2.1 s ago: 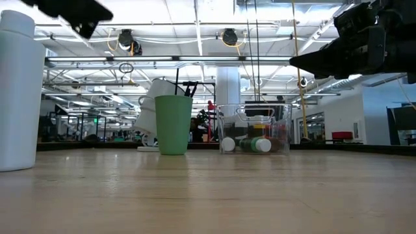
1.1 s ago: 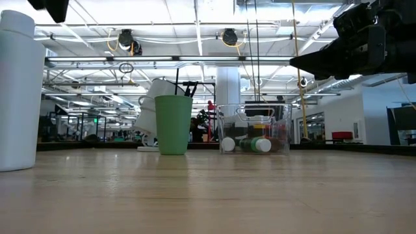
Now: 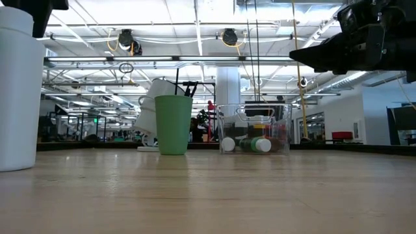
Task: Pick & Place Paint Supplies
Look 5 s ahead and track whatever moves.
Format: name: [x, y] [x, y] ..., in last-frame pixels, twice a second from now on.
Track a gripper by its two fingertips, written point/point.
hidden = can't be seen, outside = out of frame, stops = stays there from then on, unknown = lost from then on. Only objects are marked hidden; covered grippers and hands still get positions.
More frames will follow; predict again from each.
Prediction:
large white bottle: [14, 92] [15, 92] [15, 92] [16, 92] [16, 92] [17, 92] [29, 78] [73, 26] [101, 35] [153, 62] [204, 88]
robot's left gripper: [29, 40]/outside [38, 42]/outside [33, 34]/outside [36, 47]/outside [28, 51]/outside [25, 45]/[6, 35] [30, 32]/[10, 21] outside [104, 1]/outside outside [235, 65]/[237, 62]

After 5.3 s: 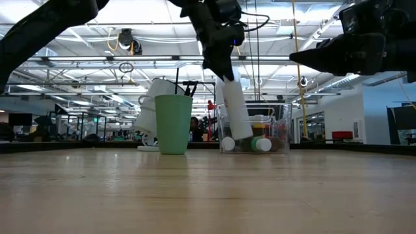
large white bottle: [235, 104] [242, 114] [246, 118] stops
small green paint bottle: [255, 145] [264, 144] [268, 144] stops
robot's left gripper: [229, 83]/[231, 81] [235, 94]/[235, 94] [243, 93]/[245, 93] [189, 43]/[191, 36] outside outside [106, 25]/[106, 25] [105, 19]/[105, 19] [105, 26]/[104, 26] [104, 28]/[104, 28] [115, 1]/[115, 1]

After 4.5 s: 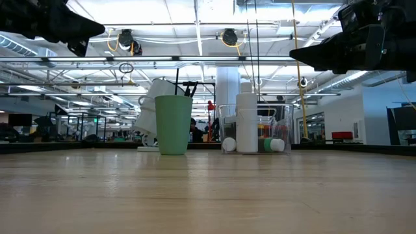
large green bottle: hidden hidden hidden hidden hidden hidden hidden [18, 25] [101, 22] [183, 51] [265, 80]
robot's left gripper: [104, 28]/[104, 28] [115, 1]/[115, 1] [75, 8]/[70, 4] outside outside outside outside outside outside outside [258, 49]/[261, 46]

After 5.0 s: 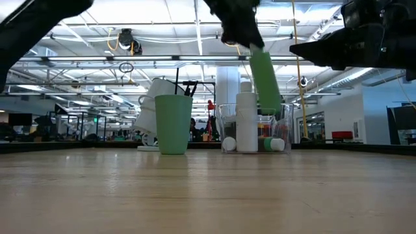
large white bottle: [247, 118] [239, 129] [241, 133] stops
large green bottle: [265, 80] [255, 101] [262, 108] [268, 119] [271, 119] [274, 118] stops
robot's left gripper: [258, 49]/[261, 46] [249, 72]/[251, 70] [250, 79]/[251, 76] [258, 95]/[260, 93] [267, 94]/[270, 92] [252, 84]/[259, 74] outside outside [84, 13]/[83, 13] [85, 3]/[85, 3] [93, 47]/[93, 47]
robot's right gripper: [286, 41]/[286, 41] [286, 43]/[286, 43] [286, 44]/[286, 44] [286, 43]/[286, 43] [286, 44]/[286, 44] [286, 44]/[286, 44] [286, 44]/[286, 44] [286, 44]/[286, 44] [288, 43]/[288, 43] [300, 32]/[300, 32] [308, 36]/[308, 36]

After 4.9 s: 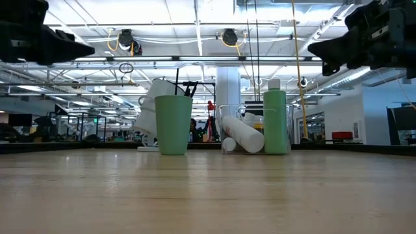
robot's left gripper: [93, 50]/[93, 50] [101, 60]/[101, 60] [96, 57]/[96, 57] [96, 58]/[96, 58] [97, 59]/[97, 59] [97, 59]/[97, 59] [98, 65]/[98, 65] [101, 82]/[101, 82] stops
robot's right gripper: [307, 36]/[307, 36] [309, 46]/[309, 46] [310, 39]/[310, 39] [320, 39]/[320, 39] [329, 38]/[329, 39] [331, 33]/[331, 33] [323, 44]/[323, 44] [319, 65]/[319, 65] [317, 64]/[317, 64] stops

